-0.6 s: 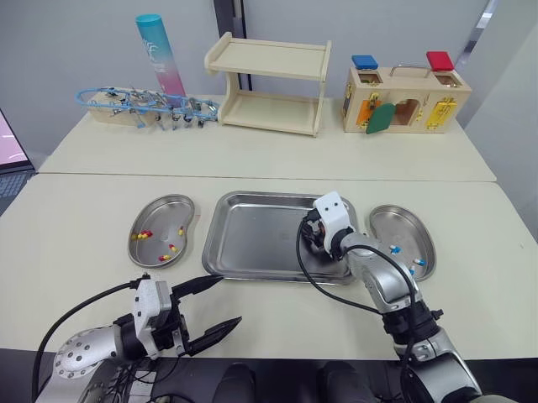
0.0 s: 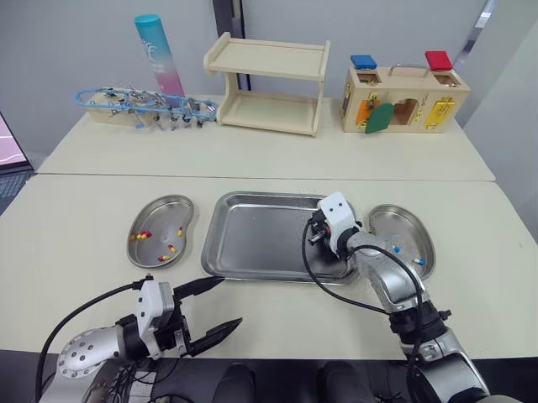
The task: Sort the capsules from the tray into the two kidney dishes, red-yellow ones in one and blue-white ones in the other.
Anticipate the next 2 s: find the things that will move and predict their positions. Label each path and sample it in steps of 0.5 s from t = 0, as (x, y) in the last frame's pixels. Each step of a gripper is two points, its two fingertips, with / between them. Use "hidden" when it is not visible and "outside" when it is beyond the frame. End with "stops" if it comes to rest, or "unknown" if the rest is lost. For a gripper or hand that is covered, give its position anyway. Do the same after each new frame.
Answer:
blue-white capsule: hidden hidden (409, 253) (397, 265) (397, 265)
left gripper: (225, 278)/(243, 318) (247, 274)/(260, 320) (269, 269)/(277, 322) (268, 268)/(277, 319) (165, 240)/(192, 270)
right gripper: (319, 224)/(315, 228) (365, 238)/(361, 242) (410, 253)/(408, 256) (420, 249)/(393, 268) (448, 251)/(434, 285)

